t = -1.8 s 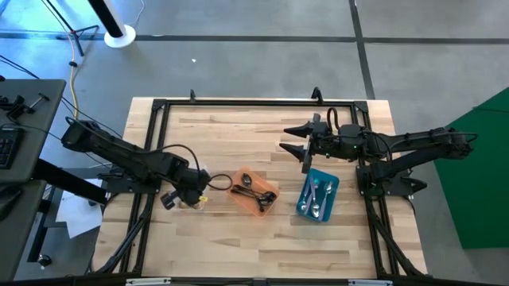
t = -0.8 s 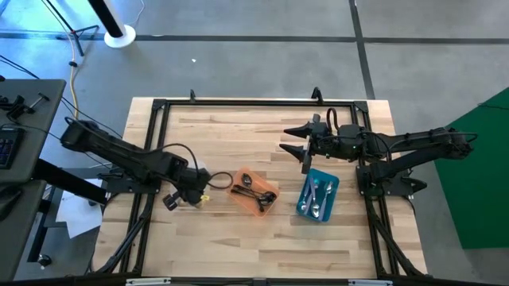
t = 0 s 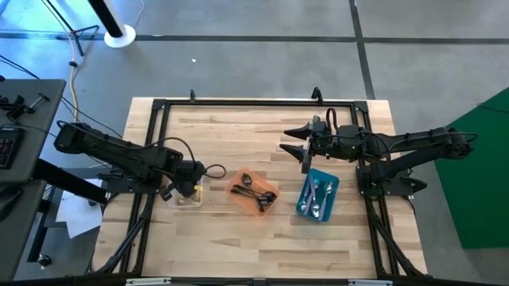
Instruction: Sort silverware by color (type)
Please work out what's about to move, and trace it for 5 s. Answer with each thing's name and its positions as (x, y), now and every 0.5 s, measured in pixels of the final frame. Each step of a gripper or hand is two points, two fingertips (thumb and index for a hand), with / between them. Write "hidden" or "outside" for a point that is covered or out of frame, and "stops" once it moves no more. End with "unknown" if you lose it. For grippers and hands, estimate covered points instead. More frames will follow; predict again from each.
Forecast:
robot's left gripper: (191, 190)/(191, 190) (187, 189)/(187, 189) (188, 189)/(187, 190) (195, 186)/(189, 191) (207, 163)/(203, 172) (228, 135)/(229, 145) stops

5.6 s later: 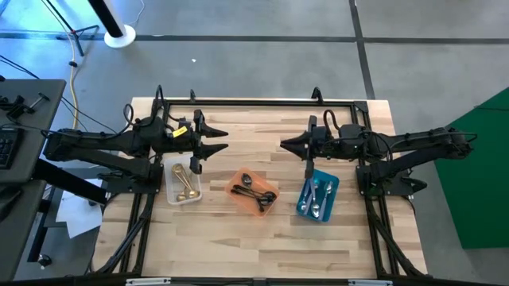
robot's left gripper: (229, 135)/(228, 145) (229, 135)/(229, 146) (229, 139)/(229, 141) (227, 140)/(227, 140) (209, 147)/(209, 147) (201, 151)/(201, 151) (198, 153)/(198, 153) (204, 167)/(204, 167) (204, 162)/(204, 162) stops
robot's right gripper: (280, 145)/(281, 142) (280, 145)/(280, 145) (280, 145)/(280, 145) (280, 146)/(280, 146) (280, 146)/(280, 146) (280, 146)/(280, 146) (281, 147)/(281, 147) (280, 150)/(280, 150) (281, 150)/(281, 150) (307, 146)/(307, 146) (336, 137)/(336, 137)

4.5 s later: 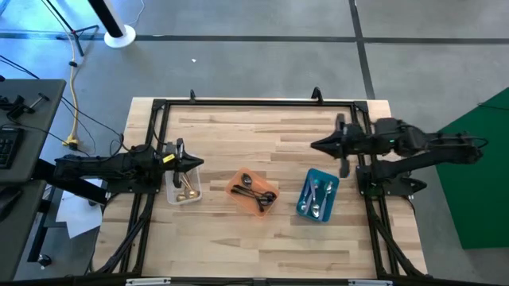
robot's right gripper: (307, 146)/(307, 146) (336, 137)/(336, 137) (327, 145)/(327, 145) (326, 153)/(326, 153) (326, 157)/(326, 157) (322, 163)/(322, 163) (320, 167)/(320, 167) stops

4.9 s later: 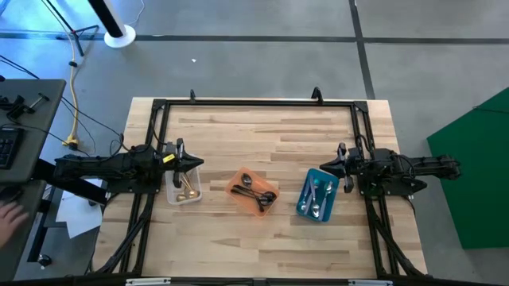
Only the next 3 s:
human hand: (2, 203)/(16, 203) (7, 185)/(21, 188) (3, 193)/(17, 195) (2, 193)/(14, 194) stops

